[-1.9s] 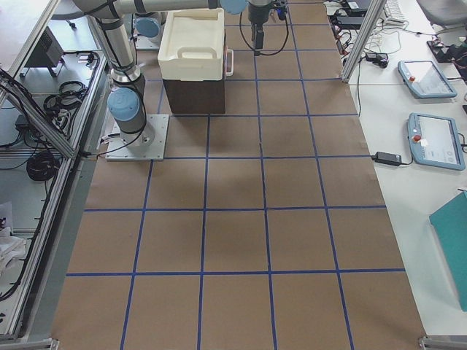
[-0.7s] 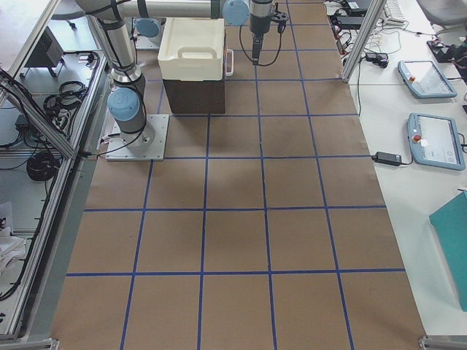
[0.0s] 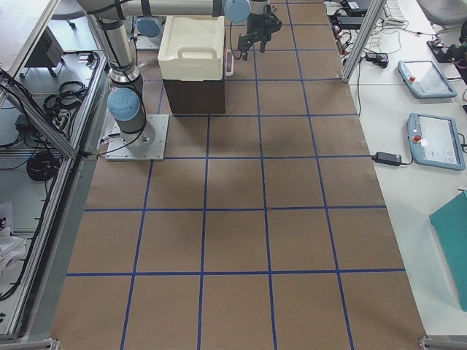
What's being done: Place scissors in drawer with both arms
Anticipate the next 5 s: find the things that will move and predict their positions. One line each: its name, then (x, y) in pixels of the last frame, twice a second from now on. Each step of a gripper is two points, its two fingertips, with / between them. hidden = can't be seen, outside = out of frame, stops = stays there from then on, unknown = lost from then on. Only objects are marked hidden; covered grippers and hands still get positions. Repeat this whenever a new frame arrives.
robot's left gripper: outside outside outside outside outside outside (280, 6)/(266, 7) (275, 9)/(262, 9) (276, 9)/(265, 8) (279, 10)/(268, 10) (279, 11)/(269, 11)
robot's right gripper: (261, 53)/(245, 60) (261, 52)/(243, 57) (259, 53)/(242, 56) (254, 57)/(237, 57) (251, 61)/(233, 59) (248, 63)/(231, 60) (247, 64)/(230, 61) (246, 65)/(229, 61) stops

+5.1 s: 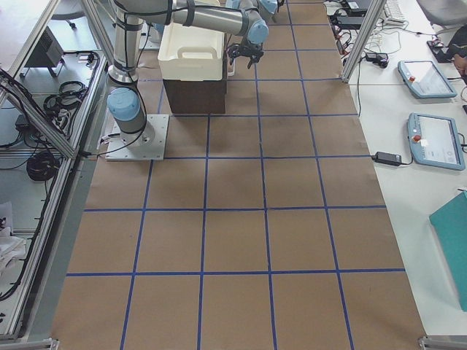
wooden drawer with white handle: (209, 65) (214, 66) (220, 66) (226, 66) (230, 66) (234, 66) (238, 67) (240, 67) (243, 68) stops
robot's left gripper: (279, 11)/(269, 11) (278, 13)/(268, 13) (275, 13)/(269, 13) (274, 12)/(270, 12) (275, 5)/(270, 5) (275, 0)/(270, 0) (273, 0)/(267, 0) (262, 2)/(256, 1) (257, 2)/(251, 1) stops
robot's right gripper: (247, 68)/(231, 64) (254, 65)/(238, 64) (260, 66)/(244, 67) (267, 65)/(251, 66) (270, 64)/(254, 66) (274, 66)/(258, 69) (278, 66)/(262, 68) (282, 66)/(266, 69) (283, 66)/(267, 69) (286, 64)/(269, 67) (281, 54)/(265, 58)

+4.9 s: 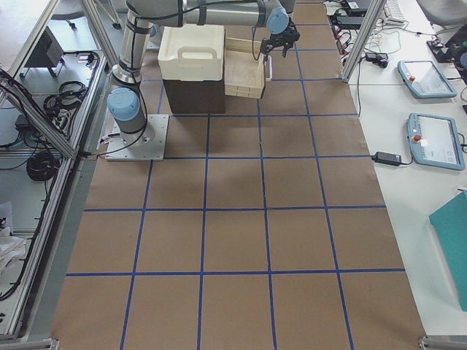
orange-handled scissors: hidden hidden hidden hidden hidden (249, 54) (247, 59) (246, 62) (245, 65) stops
robot's left gripper: (257, 3)/(251, 2) (257, 6)/(251, 5) (255, 13)/(249, 13) (253, 28)/(247, 28) (254, 41)/(248, 42) (252, 51)/(246, 51) (251, 57)/(245, 57) (249, 62)/(243, 61) (248, 66)/(242, 65) (247, 67)/(241, 66) (252, 65)/(236, 64)
robot's right gripper: (283, 58)/(266, 61) (283, 47)/(269, 55) (284, 46)/(272, 58) (282, 46)/(273, 58) (282, 34)/(278, 50) (283, 37)/(282, 54) (280, 41)/(280, 58) (278, 44)/(277, 60) (278, 45)/(277, 61) (276, 46)/(276, 62) (275, 48)/(275, 63)

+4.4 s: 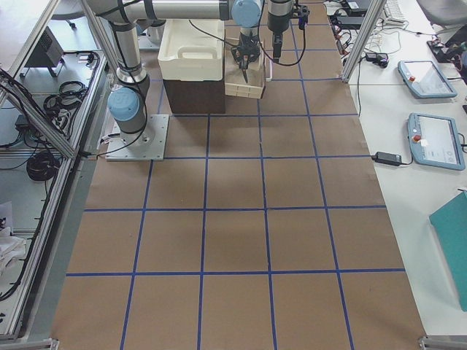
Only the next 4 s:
robot's left gripper: (247, 67)/(241, 66) (251, 66)/(237, 65) (254, 57)/(236, 57) (259, 34)/(241, 35) (264, 1)/(249, 5) outside outside outside outside
robot's right gripper: (277, 46)/(276, 62) (275, 48)/(275, 63) (274, 48)/(273, 64) (272, 49)/(271, 64) (270, 49)/(269, 64) (267, 48)/(266, 63) (265, 49)/(264, 64) stops

